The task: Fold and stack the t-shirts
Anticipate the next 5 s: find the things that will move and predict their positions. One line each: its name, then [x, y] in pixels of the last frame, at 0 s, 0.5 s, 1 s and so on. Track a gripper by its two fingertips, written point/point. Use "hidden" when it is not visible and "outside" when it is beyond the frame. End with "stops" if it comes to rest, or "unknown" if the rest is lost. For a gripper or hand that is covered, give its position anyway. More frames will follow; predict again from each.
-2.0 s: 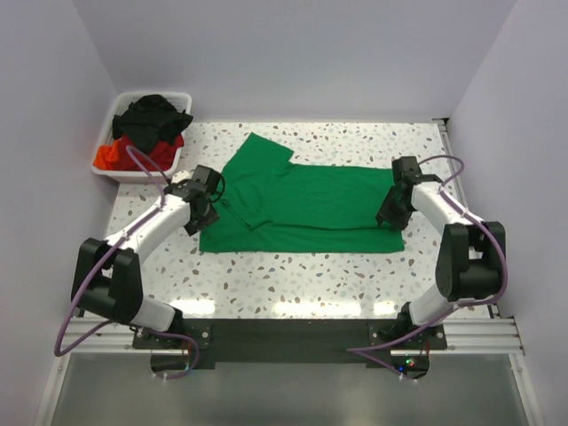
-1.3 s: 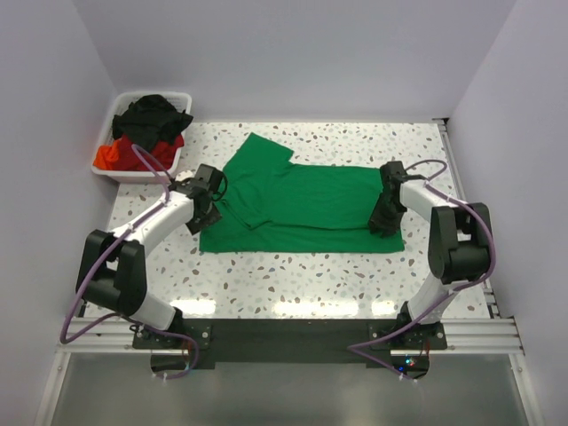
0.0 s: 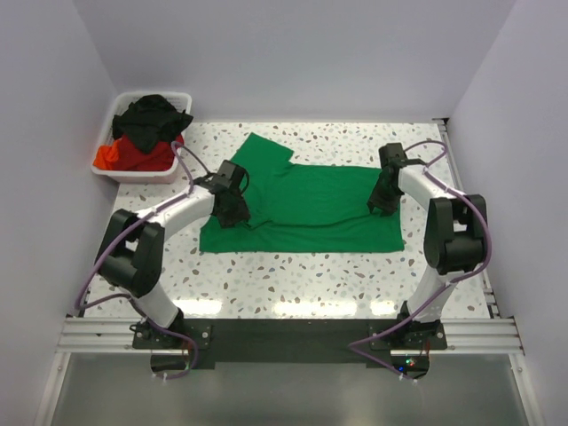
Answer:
robot's left gripper: [234, 225]/[245, 220] [247, 222]/[253, 220] [251, 222]/[251, 222] [254, 209]/[254, 209] [254, 207]/[256, 206] [245, 220]/[251, 218] [247, 226]/[254, 224] [252, 227]/[252, 227] [254, 221]/[254, 221] [257, 206]/[257, 206] [266, 201]/[266, 201]

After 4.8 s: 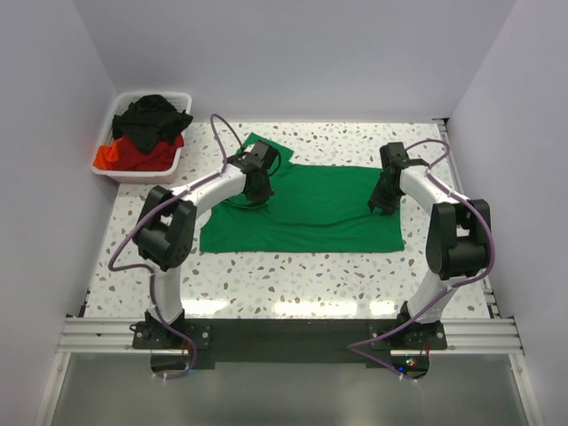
robot's left gripper: [263, 200]/[263, 200] [267, 199]/[267, 199] [261, 182]/[271, 182] [252, 172]/[262, 171] [240, 199]/[248, 199] [240, 210]/[248, 209] [241, 196]/[248, 195] [243, 175]/[252, 174] [237, 147]/[252, 143] [238, 146]/[254, 144] [229, 162]/[246, 161]
robot's right gripper: [373, 210]/[380, 214] [371, 211]/[379, 214] [368, 211]/[375, 214] [365, 202]/[373, 206] [363, 203]/[370, 206] [362, 202]/[370, 205] [362, 201]/[369, 204] [362, 195]/[370, 198] [359, 167]/[368, 171] [357, 168]/[366, 171] [359, 187]/[372, 190]

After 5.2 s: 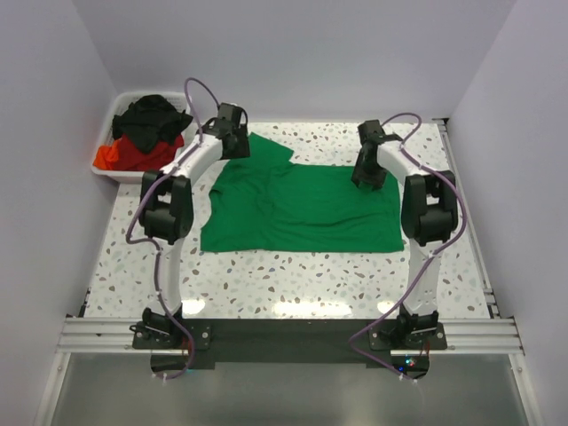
green t-shirt: [297, 204] [297, 204] [297, 208] [297, 215] [296, 222] [296, 229] stops
robot's left gripper: [226, 158]/[244, 156] [229, 186]/[247, 186] [228, 201]/[246, 200] [226, 206]/[244, 204] [225, 219]/[243, 218] [220, 232]/[239, 231] [230, 174]/[249, 171] [234, 155]/[252, 152] [234, 158]/[251, 157] [240, 157]/[249, 156] [244, 156]/[245, 156]
robot's right gripper: [359, 185]/[372, 189] [364, 192]/[378, 196] [359, 215]/[373, 219] [359, 218]/[372, 222] [360, 233]/[373, 237] [362, 243]/[376, 247] [360, 193]/[375, 198] [357, 187]/[371, 192] [355, 187]/[368, 192] [356, 186]/[369, 191] [360, 187]/[372, 192]

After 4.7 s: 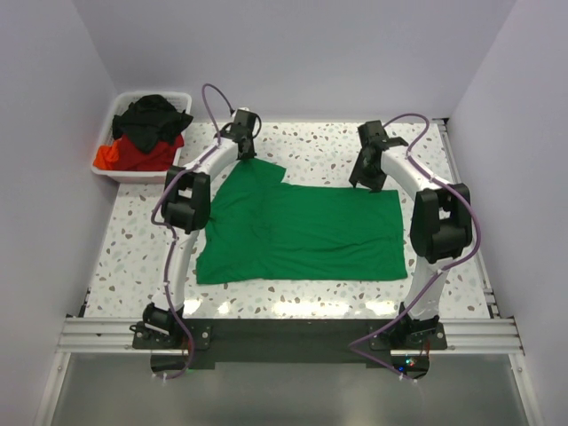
robot's left gripper: [243, 156]/[247, 156] [244, 156]/[245, 156] [244, 156]/[244, 155] [244, 156]/[244, 156] [243, 157]/[244, 157] [243, 157]/[244, 157] [243, 158]/[243, 158] [242, 146]/[243, 146] [236, 149]/[236, 149] [229, 164]/[229, 164] [221, 179]/[221, 179]
robot's right gripper: [357, 186]/[369, 191] [372, 187]/[384, 192] [383, 193]/[396, 200] [386, 188]/[398, 194] [389, 188]/[400, 195] [396, 192]/[396, 192] [396, 191]/[396, 191] [400, 186]/[400, 186] [401, 191]/[401, 191] [401, 203]/[401, 203] [403, 212]/[403, 212]

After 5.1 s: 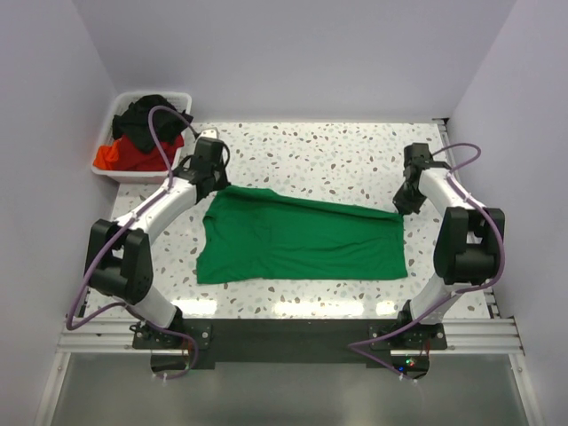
robot's left gripper: [220, 182]/[221, 182] [217, 204]/[218, 204] [216, 213]/[216, 213] [213, 221]/[214, 221] [208, 228]/[216, 226] [193, 221]/[209, 216] [214, 209]/[228, 205] [232, 200]/[244, 198] [246, 205]/[258, 204] [250, 210]/[261, 210] [257, 212]/[257, 212]
robot's right gripper: [403, 213]/[403, 213] [402, 220]/[402, 220] [403, 227]/[403, 227] [403, 230]/[405, 231] [407, 229]/[412, 233] [395, 221]/[399, 224] [353, 203]/[358, 206] [311, 191]/[315, 192] [294, 192]/[299, 192] [299, 199]/[303, 199] [301, 200]/[306, 201]

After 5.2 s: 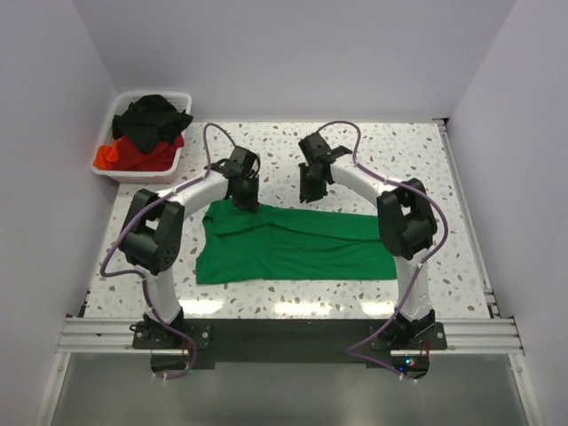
green t-shirt: [296, 244] [296, 245] [296, 247] [296, 247] [296, 247] [296, 247] [296, 247] [295, 244] [295, 241] [295, 230] [296, 217]
robot's left gripper: [257, 211]/[257, 211] [254, 218]/[254, 218] [242, 243]/[252, 244] [235, 229]/[246, 229] [226, 212]/[236, 210] [224, 211]/[233, 209] [221, 218]/[230, 216] [221, 219]/[229, 216] [222, 215]/[230, 213] [224, 198]/[233, 195] [225, 188]/[233, 185]
robot's right gripper: [302, 201]/[306, 201] [302, 202]/[306, 202] [302, 201]/[306, 201] [294, 197]/[298, 197] [308, 212]/[316, 212] [345, 205]/[356, 207] [353, 218]/[365, 221] [355, 222]/[367, 225] [355, 219]/[366, 222] [357, 205]/[367, 209] [360, 199]/[370, 203]

